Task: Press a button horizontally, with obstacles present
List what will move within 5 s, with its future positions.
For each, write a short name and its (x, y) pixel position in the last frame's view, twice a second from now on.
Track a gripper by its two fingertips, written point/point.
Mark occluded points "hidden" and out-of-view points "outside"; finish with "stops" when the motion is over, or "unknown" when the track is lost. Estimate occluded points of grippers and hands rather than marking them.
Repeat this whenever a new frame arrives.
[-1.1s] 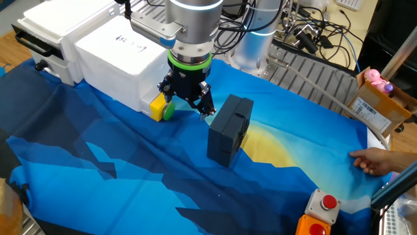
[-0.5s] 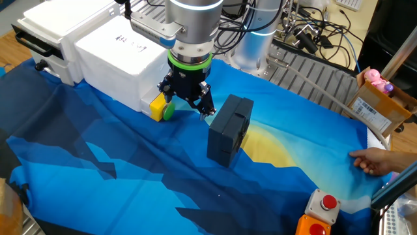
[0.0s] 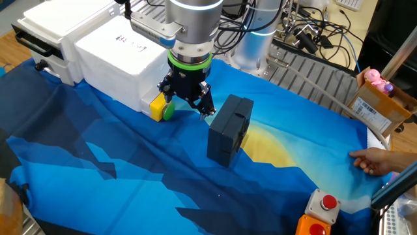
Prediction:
gripper: (202, 118)/(170, 102) (202, 118)/(171, 101) (194, 116)/(181, 108) (188, 113)/(188, 113) (187, 114)/(187, 114) (180, 115)/(180, 115) (177, 117)/(177, 117) (176, 120)/(176, 120) stops

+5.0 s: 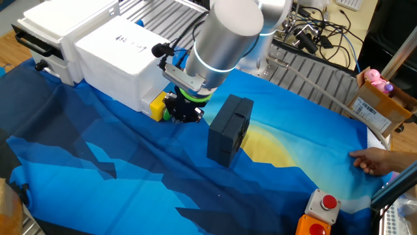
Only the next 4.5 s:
gripper: (175, 122)/(175, 122) (176, 122)/(176, 122) (176, 123)/(176, 123) (176, 121)/(176, 121) (173, 116)/(173, 116) (170, 114)/(170, 114) (171, 114)/(171, 114) (172, 118)/(172, 118) (176, 107)/(176, 107) (187, 96)/(187, 96)

